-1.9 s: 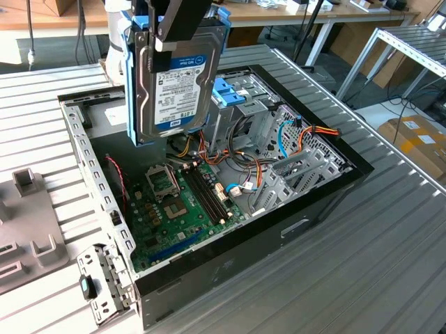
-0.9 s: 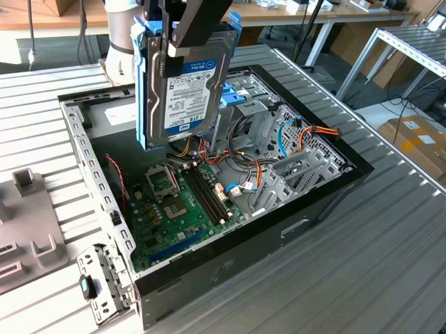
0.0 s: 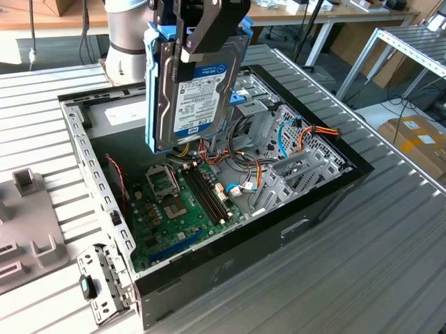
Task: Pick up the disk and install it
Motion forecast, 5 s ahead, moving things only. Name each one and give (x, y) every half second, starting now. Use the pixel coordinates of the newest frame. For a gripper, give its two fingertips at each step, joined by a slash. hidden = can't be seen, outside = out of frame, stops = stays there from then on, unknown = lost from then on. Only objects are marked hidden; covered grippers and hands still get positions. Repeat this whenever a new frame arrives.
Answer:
hard disk in blue caddy: (193, 87) (197, 88) (199, 89) (201, 90) (203, 90) (204, 91) (206, 91) (208, 92) (210, 93) (212, 94) (215, 94)
gripper: (170, 66)/(182, 81) (174, 67)/(187, 82) (177, 68)/(190, 83) (179, 68)/(192, 83) (181, 69)/(194, 84) (183, 70)/(196, 85) (185, 70)/(198, 85) (188, 71)/(201, 86) (190, 72)/(203, 87) (192, 72)/(205, 87) (194, 73)/(207, 88)

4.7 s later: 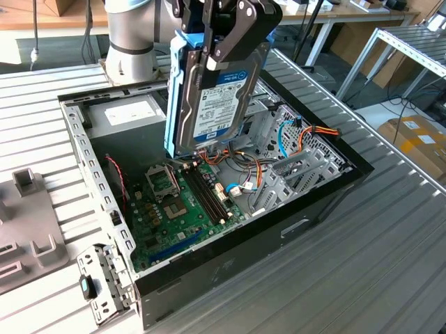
hard disk in blue caddy: (213, 94) (215, 94) (217, 95) (219, 96) (221, 96) (224, 97) (226, 98) (229, 98) (232, 99) (235, 100) (238, 101)
gripper: (193, 72)/(206, 87) (195, 73)/(208, 88) (198, 74)/(211, 89) (200, 74)/(213, 89) (202, 74)/(216, 89) (204, 75)/(218, 90) (207, 75)/(221, 90) (212, 76)/(225, 91) (216, 77)/(230, 92) (219, 78)/(233, 93) (223, 79)/(237, 94)

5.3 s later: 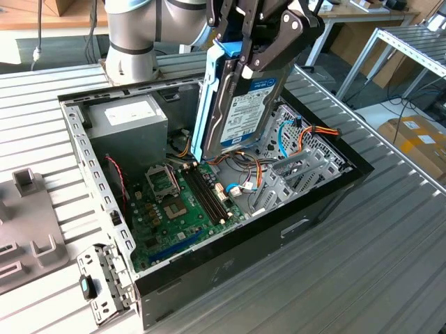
hard disk in blue caddy: (239, 102) (242, 102) (246, 103) (248, 104) (251, 105) (254, 106) (258, 107) (262, 108) (266, 109) (271, 110) (276, 111)
gripper: (224, 79)/(238, 94) (227, 80)/(241, 95) (230, 80)/(244, 95) (234, 81)/(248, 96) (237, 82)/(251, 97) (241, 83)/(255, 98) (244, 84)/(259, 99) (248, 85)/(263, 100) (252, 87)/(267, 102) (256, 88)/(271, 103) (263, 90)/(278, 105)

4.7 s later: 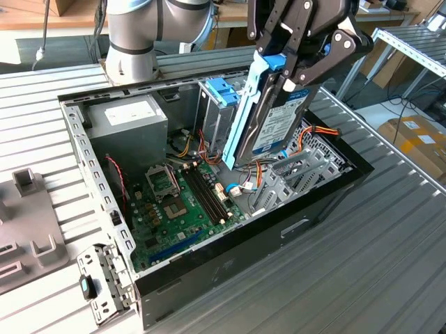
hard disk in blue caddy: (274, 111) (277, 111) (281, 112) (283, 113) (286, 113) (289, 113) (292, 114) (295, 114) (299, 115) (303, 115) (307, 115)
gripper: (259, 89)/(274, 104) (264, 90)/(279, 105) (268, 91)/(283, 105) (271, 91)/(286, 106) (275, 92)/(290, 106) (278, 92)/(293, 107) (281, 93)/(296, 107) (285, 93)/(301, 108) (289, 93)/(304, 108) (292, 94)/(308, 108) (298, 94)/(313, 108)

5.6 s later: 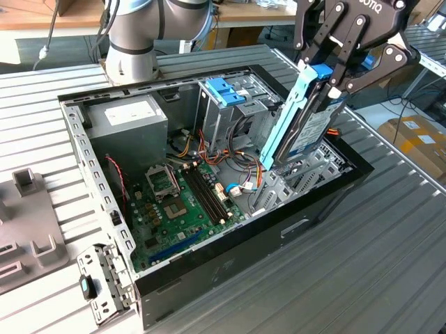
hard disk in blue caddy: (311, 115) (323, 114) (331, 113) (336, 113) (339, 112) (341, 112) (344, 111) (348, 111) (350, 110) (353, 110) (356, 109)
gripper: (302, 94)/(318, 108) (306, 94)/(322, 108) (329, 92)/(344, 105) (332, 91)/(347, 104) (336, 91)/(351, 104) (339, 91)/(354, 103) (342, 90)/(357, 103) (346, 90)/(361, 102) (349, 89)/(364, 101) (352, 88)/(367, 100) (355, 87)/(370, 99)

